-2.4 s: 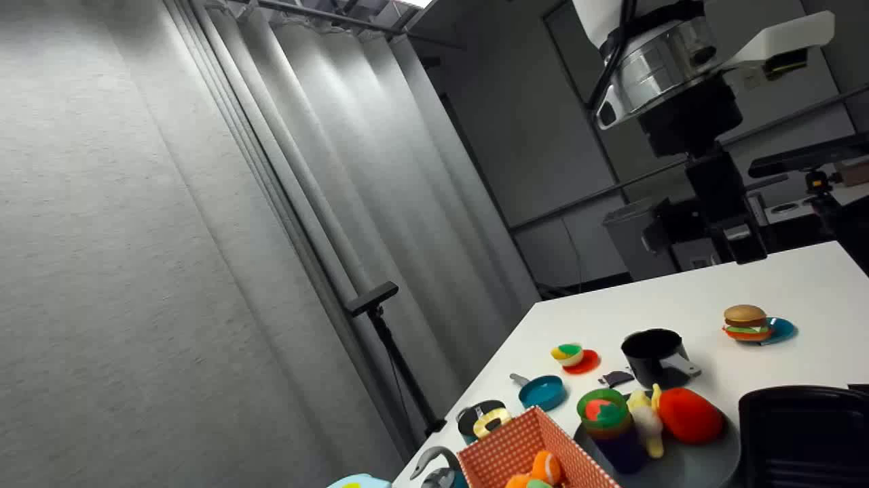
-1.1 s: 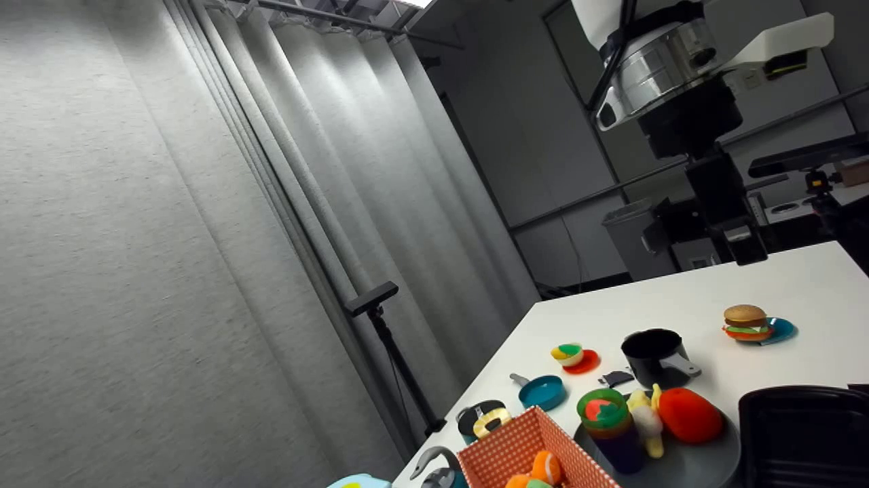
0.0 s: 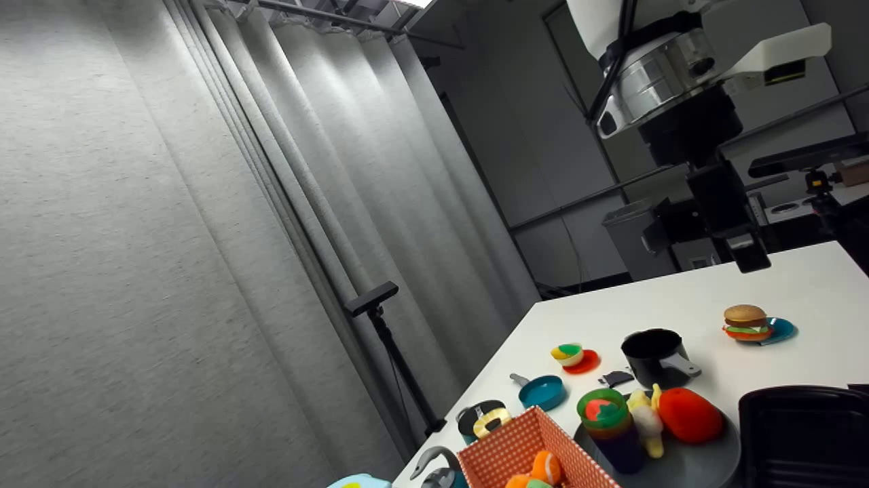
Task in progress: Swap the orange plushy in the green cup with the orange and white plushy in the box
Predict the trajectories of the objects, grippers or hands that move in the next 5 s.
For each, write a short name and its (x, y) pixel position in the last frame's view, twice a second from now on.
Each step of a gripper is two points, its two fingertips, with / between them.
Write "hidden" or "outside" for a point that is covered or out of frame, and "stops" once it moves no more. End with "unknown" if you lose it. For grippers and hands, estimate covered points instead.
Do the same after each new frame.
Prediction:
gripper: (751, 238)/(757, 266) (732, 272)/(729, 304) (701, 302)/(683, 335) (669, 307)/(646, 340) (641, 314)/(616, 348) (616, 333)/(592, 369) (607, 344)/(581, 380) (604, 348)/(580, 381) (611, 344)/(585, 381) (610, 344)/(585, 380) (616, 348)/(591, 385)

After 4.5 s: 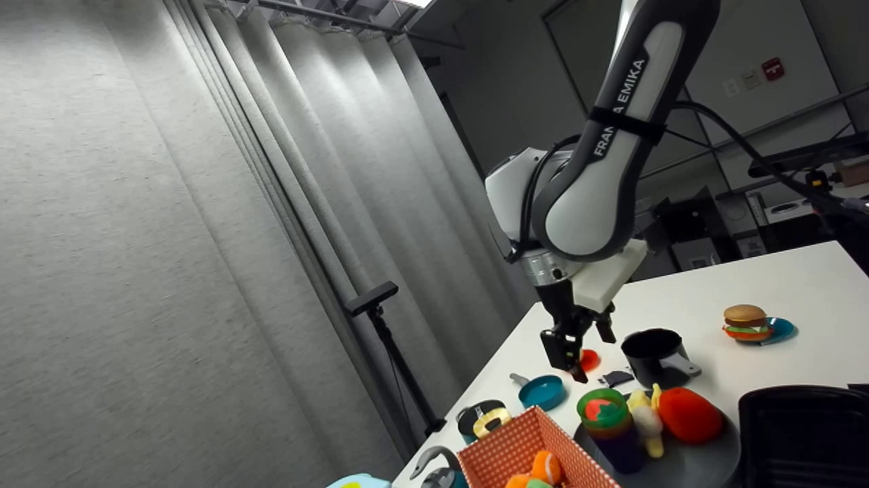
red-orange plushy with green leaves: (604, 412) (604, 412) (604, 412) (604, 412) (606, 412) (604, 409) (587, 384) (553, 384) (560, 449) hidden hidden
gripper: (611, 344)/(585, 380) (615, 347)/(590, 384) (615, 361)/(590, 399) (607, 381)/(586, 413) (603, 398)/(594, 412) (601, 403)/(599, 405) (584, 374)/(583, 376) (547, 371)/(545, 372) (527, 401)/(526, 403) (533, 405)/(516, 430) (557, 387)/(529, 431)

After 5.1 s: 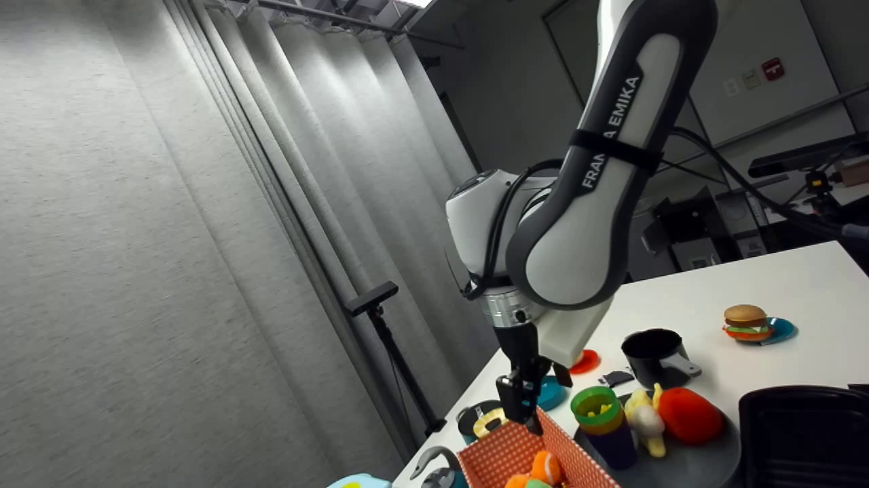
orange and white plushy: (546, 469) (546, 469) (546, 469) (546, 469) (546, 469) (546, 469) (546, 468) (547, 464) (546, 460) (542, 453) (539, 446)
gripper: (566, 387)/(538, 431) (606, 387)/(583, 435) (624, 393)/(602, 443) (590, 386)/(565, 431) (558, 403)/(533, 449) (540, 420)/(515, 465) (537, 426)/(512, 470) (549, 422)/(528, 464) (553, 430)/(533, 474) (556, 436)/(537, 480) (561, 452)/(553, 472)

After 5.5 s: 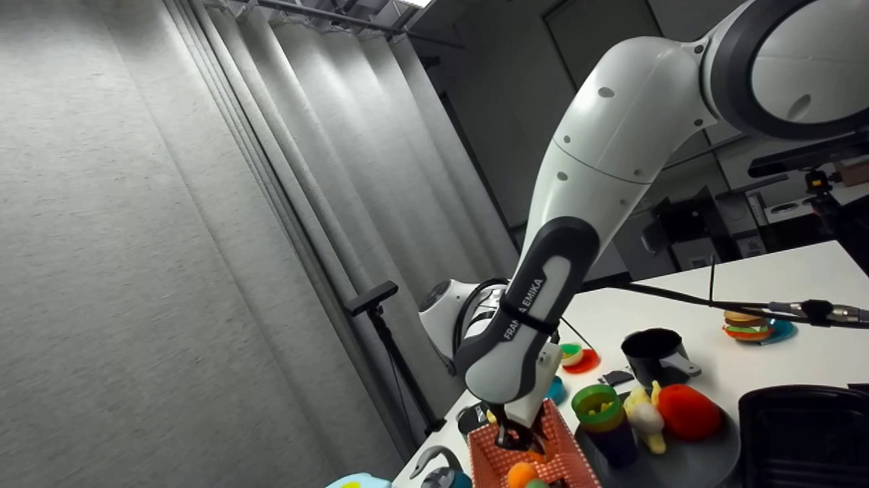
orange and white plushy: (535, 439) (547, 412) (562, 384) (589, 380) (599, 391) (599, 389) (592, 391) (589, 399) stops
gripper: (547, 444)/(543, 452) (541, 413)/(538, 420) (569, 378)/(565, 385) (597, 375)/(593, 382) (606, 386)/(603, 394) (607, 380)/(604, 388) (596, 383)/(593, 390) (595, 383)/(587, 402) (597, 365)/(579, 406) (603, 348)/(583, 387) (630, 333)/(608, 373)

